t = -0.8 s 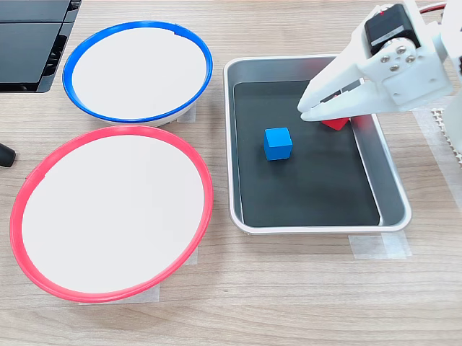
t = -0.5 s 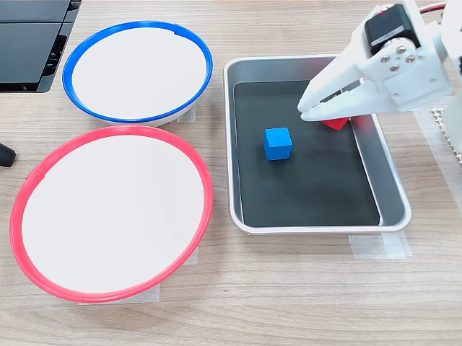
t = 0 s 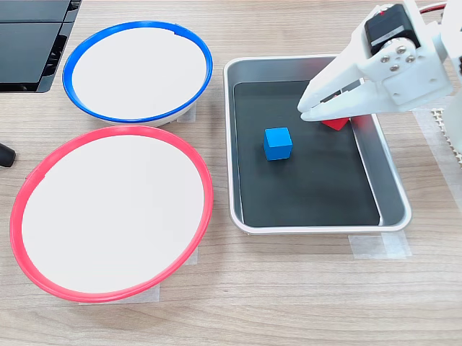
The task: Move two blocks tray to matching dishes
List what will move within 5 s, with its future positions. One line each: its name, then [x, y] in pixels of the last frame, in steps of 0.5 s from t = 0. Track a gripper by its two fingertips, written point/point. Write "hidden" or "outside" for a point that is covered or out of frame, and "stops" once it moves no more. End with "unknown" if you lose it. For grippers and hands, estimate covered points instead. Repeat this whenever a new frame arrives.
blue cube: [278, 143] [278, 143] [268, 136] [259, 129] [226, 94] [158, 82] [135, 90] [132, 91] [132, 91] [132, 91] hidden
red cube: [337, 112] [337, 112] [337, 112] [337, 112] [337, 112] [337, 112] [337, 112] [337, 112] [337, 112] [314, 105] [180, 183]
gripper: [306, 106]/[306, 105] [306, 106]/[306, 105] [299, 79]/[296, 81] [277, 134]/[277, 162] [237, 100]/[236, 109] [155, 58]/[149, 68] [253, 32]/[253, 34] [334, 72]/[355, 88] [324, 105]/[344, 120] [309, 108]/[316, 115] [125, 147]/[118, 156]

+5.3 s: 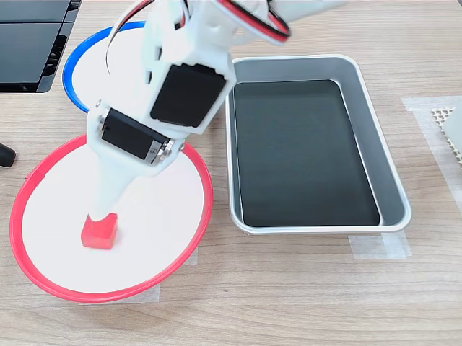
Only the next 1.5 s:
gripper: [121, 180]/[98, 213] [205, 46]/[205, 46] [305, 112]/[305, 112] [307, 113]/[306, 112]

